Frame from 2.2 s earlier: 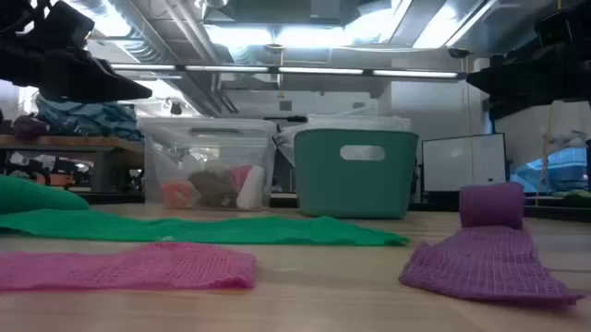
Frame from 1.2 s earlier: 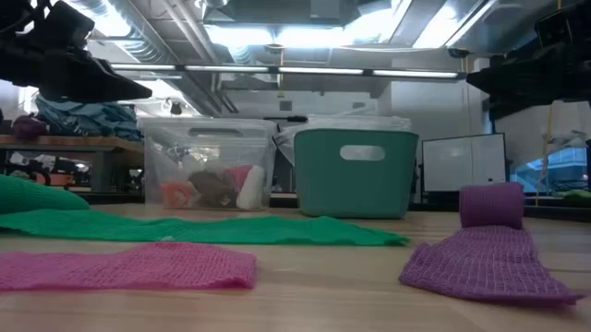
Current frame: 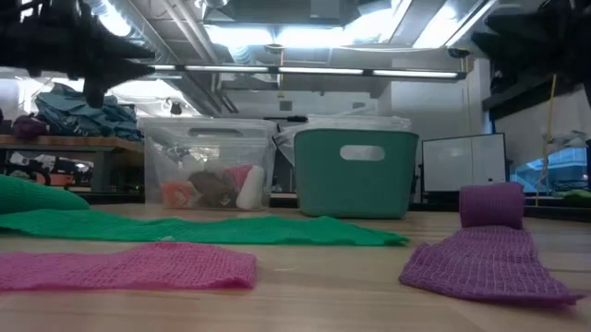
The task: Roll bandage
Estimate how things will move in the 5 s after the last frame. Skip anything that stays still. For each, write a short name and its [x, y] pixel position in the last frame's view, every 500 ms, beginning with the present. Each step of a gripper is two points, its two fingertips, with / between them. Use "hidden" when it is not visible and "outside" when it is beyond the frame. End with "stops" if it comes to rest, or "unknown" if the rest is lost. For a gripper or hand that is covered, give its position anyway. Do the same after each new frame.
robot's left gripper: [160, 70]/[160, 57] [169, 51]/[167, 33] [263, 34]/[265, 10] [399, 44]/[408, 2] [441, 9]/[442, 7] [460, 121]/[460, 121] [453, 172]/[453, 172] [431, 193]/[431, 193] [426, 263]/[426, 263] [423, 270]/[423, 270] [427, 269]/[427, 269]
robot's right gripper: [484, 16]/[470, 31] outside [469, 32]/[453, 42] [497, 48]/[487, 54] [491, 104]/[489, 105] [490, 121]/[489, 121] [497, 153]/[496, 153] [504, 193]/[504, 193] [498, 185]/[497, 186] [518, 158]/[518, 159] [466, 109]/[466, 109]

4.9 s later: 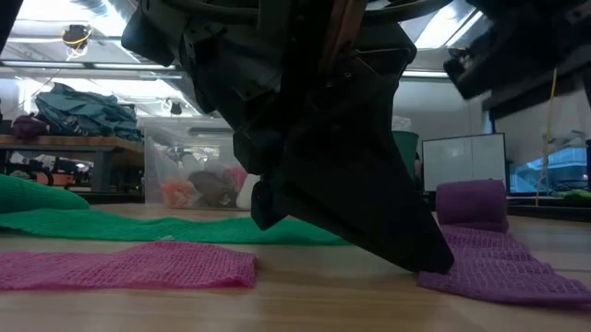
purple bandage roll: [489, 245] [490, 245] [490, 245] [490, 246] [490, 248] [487, 249] [486, 250] [486, 249] [482, 247] [479, 249] [476, 251]
robot's left gripper: [427, 269]/[427, 269] [428, 269]/[428, 269] [447, 257]/[447, 257] [449, 258]/[449, 258] [439, 267]/[439, 267] [421, 280]/[421, 280] [419, 281]/[419, 281] [420, 283]/[420, 283] [426, 261]/[426, 261] [428, 244]/[428, 244] [470, 199]/[511, 143]
robot's right gripper: [461, 82]/[461, 82] [483, 141]/[483, 141] [491, 187]/[491, 187] [478, 159]/[478, 159] [516, 130]/[516, 130] [446, 144]/[446, 144] [460, 151]/[459, 151] [487, 147]/[487, 148] [489, 132]/[489, 132] [444, 32]/[443, 32] [428, 34]/[427, 34]

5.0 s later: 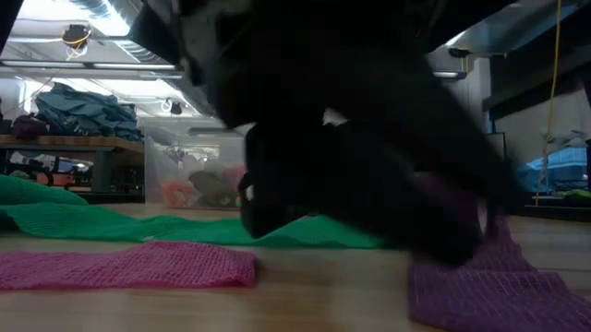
purple bandage roll: [476, 251] [475, 251] [473, 251] [473, 251] [473, 251] [474, 251] [476, 251] [501, 228] [506, 164] [430, 14] [425, 6]
robot's left gripper: [470, 199]/[511, 143] [524, 134]/[560, 77] [457, 42]/[471, 1] [366, 138]/[375, 123] [384, 169]/[396, 155] [400, 183]/[413, 169] [410, 192]/[424, 177] [449, 190]/[451, 188] [458, 84]/[458, 83] outside outside
robot's right gripper: [428, 34]/[427, 34] [435, 19]/[435, 19] [462, 5]/[462, 6] [469, 6]/[469, 6] outside outside outside outside outside outside outside

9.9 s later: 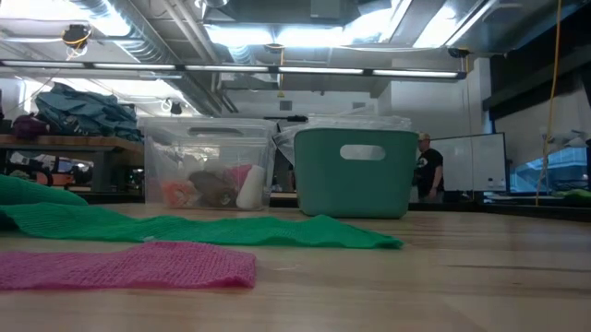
purple bandage roll: hidden [353, 124] [357, 171] [355, 195] [353, 201] [351, 201] [349, 200] stops
robot's left gripper: outside [342, 122]/[343, 122] [346, 182]/[347, 182] [340, 193]/[351, 185] [336, 199]/[352, 185] [337, 198]/[352, 185] [297, 189]/[310, 180] [344, 89]/[354, 74] [358, 71]/[367, 54] stops
robot's right gripper: outside outside outside outside outside outside outside [430, 37]/[417, 38] [416, 94]/[404, 90] [413, 102]/[403, 103] [412, 120]/[401, 121]

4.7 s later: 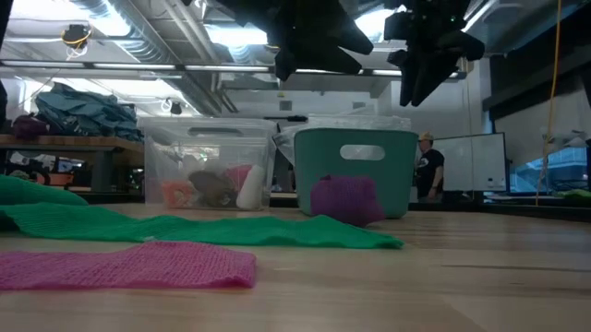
clear plastic bag: [358, 161] [358, 161] [358, 161] [358, 156] [363, 135] [385, 91] [397, 54] [402, 40] [434, 73] [467, 106] [466, 128]
robot's left gripper: [358, 69]/[368, 52] [358, 69]/[368, 52] [358, 69]/[368, 52] [360, 68]/[369, 50] [369, 54]/[379, 37] outside outside outside outside outside outside
robot's right gripper: [413, 104]/[403, 105] [407, 122]/[396, 122] [411, 124]/[403, 124] [407, 124]/[406, 124] [405, 95]/[405, 95] [438, 54]/[438, 54] [439, 4]/[439, 4] [449, 6]/[449, 6] [483, 25]/[483, 25] [537, 50]/[537, 50] [528, 73]/[528, 73]

